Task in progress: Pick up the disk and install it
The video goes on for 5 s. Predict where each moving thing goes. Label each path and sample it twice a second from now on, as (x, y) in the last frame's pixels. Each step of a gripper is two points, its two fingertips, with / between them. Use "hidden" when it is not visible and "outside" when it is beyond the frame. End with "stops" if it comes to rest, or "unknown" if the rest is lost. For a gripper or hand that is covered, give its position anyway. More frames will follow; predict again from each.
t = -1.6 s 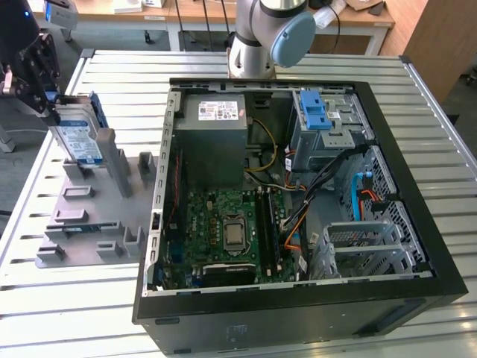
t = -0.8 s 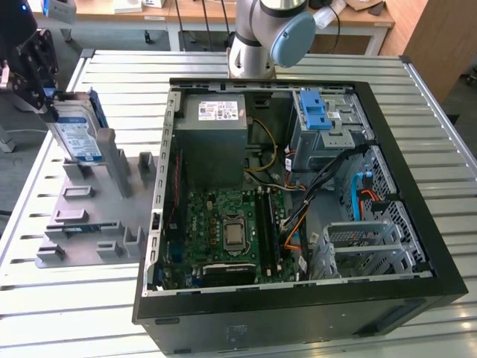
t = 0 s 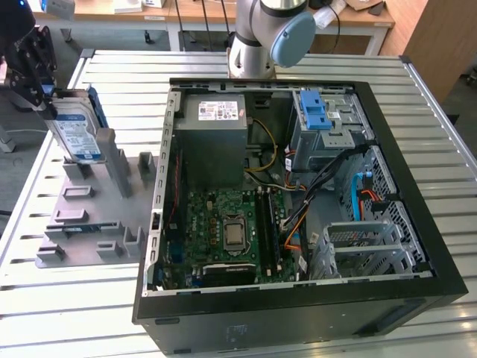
hard disk in blue caddy: (79, 127) (79, 126) (79, 125) (78, 124) (78, 123) (77, 121) (76, 118) (75, 116) (73, 113) (72, 110) (71, 107)
black robot gripper: (49, 118)/(52, 110) (49, 117)/(52, 109) (48, 116)/(51, 108) (48, 115)/(51, 107) (47, 113)/(50, 106) (46, 110)/(49, 103) (44, 107)/(47, 100) (43, 104)/(45, 97) (41, 101)/(44, 94) (39, 98)/(42, 90) (37, 94)/(40, 87)

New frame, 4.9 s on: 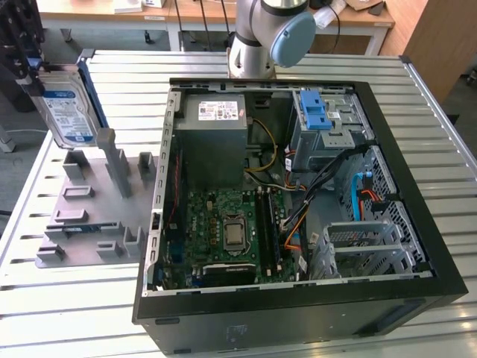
hard disk in blue caddy: (71, 107) (69, 104) (68, 101) (67, 98) (65, 95) (64, 92) (63, 88) (61, 83) (59, 79) (57, 75) (55, 72)
black robot gripper: (37, 95)/(40, 87) (35, 91)/(38, 84) (33, 88)/(37, 80) (31, 85)/(35, 77) (29, 81)/(33, 74) (27, 78)/(31, 70) (25, 73)/(28, 66) (22, 68)/(26, 61) (19, 64)/(23, 56) (17, 59)/(21, 52) (15, 55)/(19, 48)

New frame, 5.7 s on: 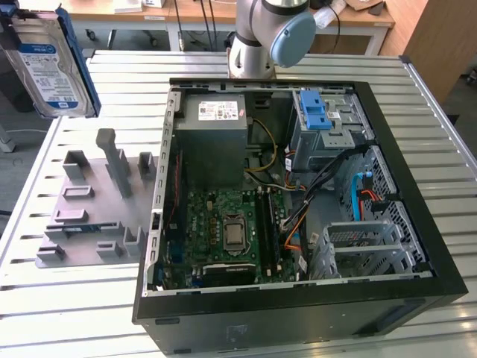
hard disk in blue caddy: (52, 66) (51, 62) (49, 58) (47, 54) (45, 48) (42, 42) (39, 35) (36, 29) (34, 24) (31, 18) (30, 14)
black robot gripper: (11, 48)/(15, 41) (9, 45)/(13, 37) (7, 40)/(11, 33) (4, 35)/(8, 28) (2, 29)/(5, 22) outside outside outside outside outside outside

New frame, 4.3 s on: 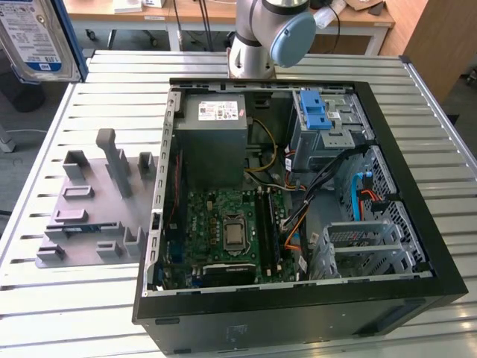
hard disk in blue caddy: (32, 20) (30, 16) (29, 12) (27, 7) (26, 4) (27, 4) (28, 5) (30, 5) (34, 6) (40, 8) (45, 9)

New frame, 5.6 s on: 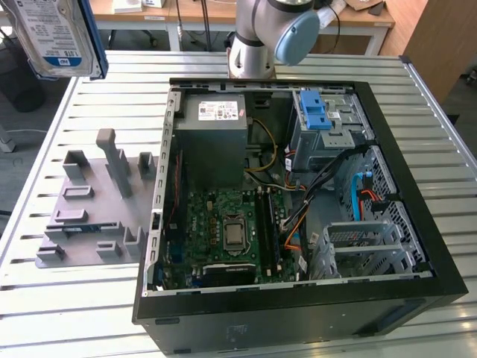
hard disk in blue caddy: (51, 11) (56, 14) (60, 17) (64, 20) (68, 23) (70, 27) (67, 32) (66, 37) (66, 41) (74, 43) (83, 45)
black robot gripper: outside outside outside outside outside outside (14, 4)/(18, 0) (12, 7)/(16, 2) (12, 12)/(16, 4) (22, 14)/(26, 6) (33, 16)/(36, 8)

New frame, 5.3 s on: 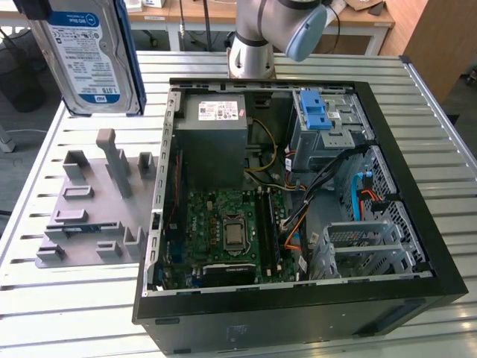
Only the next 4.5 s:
hard disk in blue caddy: (88, 46) (98, 48) (107, 49) (117, 49) (123, 50) (128, 51) (128, 51) (129, 51) (133, 51) (144, 53)
black robot gripper: (39, 18)/(43, 10) (50, 20)/(54, 12) (62, 21)/(65, 13) (72, 22)/(75, 14) (79, 23)/(82, 15) (85, 24)/(88, 16) (86, 24)/(89, 16) (87, 24)/(90, 16) (92, 25)/(95, 16) (104, 26)/(106, 18)

